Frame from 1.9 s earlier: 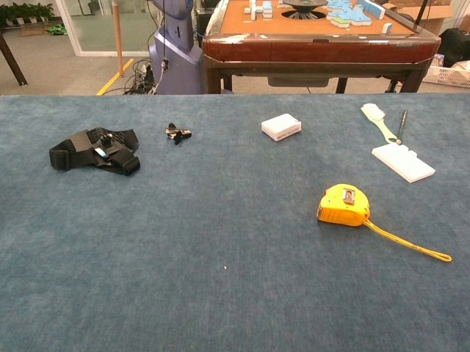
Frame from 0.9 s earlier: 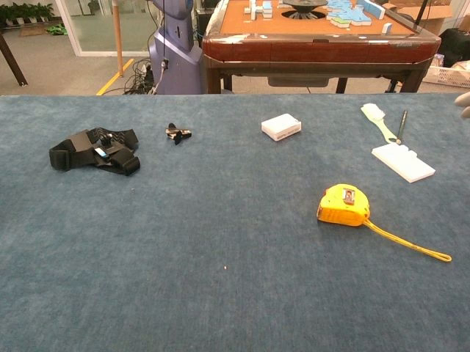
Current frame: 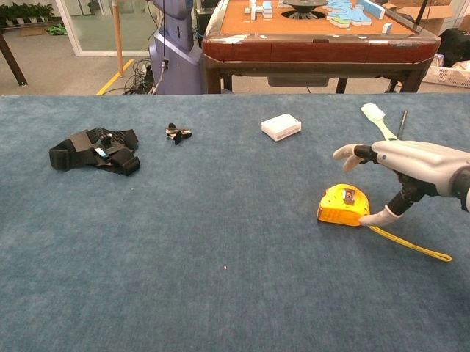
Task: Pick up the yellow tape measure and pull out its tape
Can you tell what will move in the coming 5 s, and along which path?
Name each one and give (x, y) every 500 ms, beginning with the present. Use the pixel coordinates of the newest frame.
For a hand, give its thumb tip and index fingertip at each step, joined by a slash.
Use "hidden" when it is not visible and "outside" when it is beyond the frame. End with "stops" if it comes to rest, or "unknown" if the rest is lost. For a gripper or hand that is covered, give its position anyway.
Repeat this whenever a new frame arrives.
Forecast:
yellow tape measure: (345, 206) (345, 205) (344, 205) (344, 205) (345, 206) (338, 199) (297, 148) (248, 130) (216, 132) (202, 134) (194, 137)
left robot hand: outside outside outside outside outside outside (23, 155)/(41, 73) (99, 131)/(112, 61) (136, 134)/(141, 73) (162, 136)/(160, 80) (174, 138)/(168, 84)
right robot hand: (361, 221)/(335, 155) (358, 218)/(336, 158) (355, 217)/(335, 173) (351, 216)/(332, 180) (351, 225)/(329, 189) (340, 216)/(322, 185) (299, 165)/(284, 128) (252, 146)/(239, 110) (219, 148)/(212, 111) (203, 151)/(200, 114) (193, 153)/(192, 117)

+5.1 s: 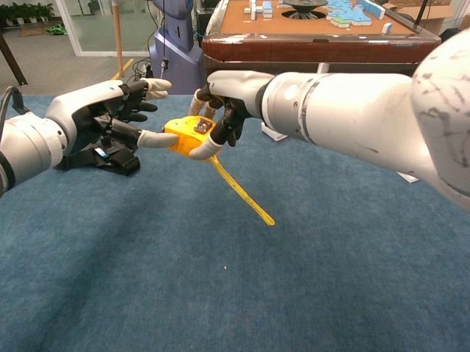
yellow tape measure: (192, 137) (191, 138) (193, 138) (197, 141) (201, 142) (202, 142) (203, 140) (203, 137) (204, 133) (211, 130) (233, 131)
left robot hand: (175, 139)/(170, 84) (175, 138)/(167, 84) (169, 138)/(160, 86) (164, 137)/(155, 86) (155, 133)/(145, 84) (144, 129)/(139, 92) (136, 124)/(139, 108) (131, 122)/(135, 118) (128, 120)/(133, 122) (118, 111)/(124, 115) (94, 101)/(101, 104)
right robot hand: (191, 154)/(190, 117) (191, 155)/(190, 119) (194, 154)/(193, 119) (198, 156)/(197, 122) (202, 158)/(200, 124) (203, 158)/(201, 123) (203, 156)/(201, 122) (203, 153)/(201, 119) (205, 148)/(202, 115) (214, 145)/(210, 111) (238, 147)/(230, 113)

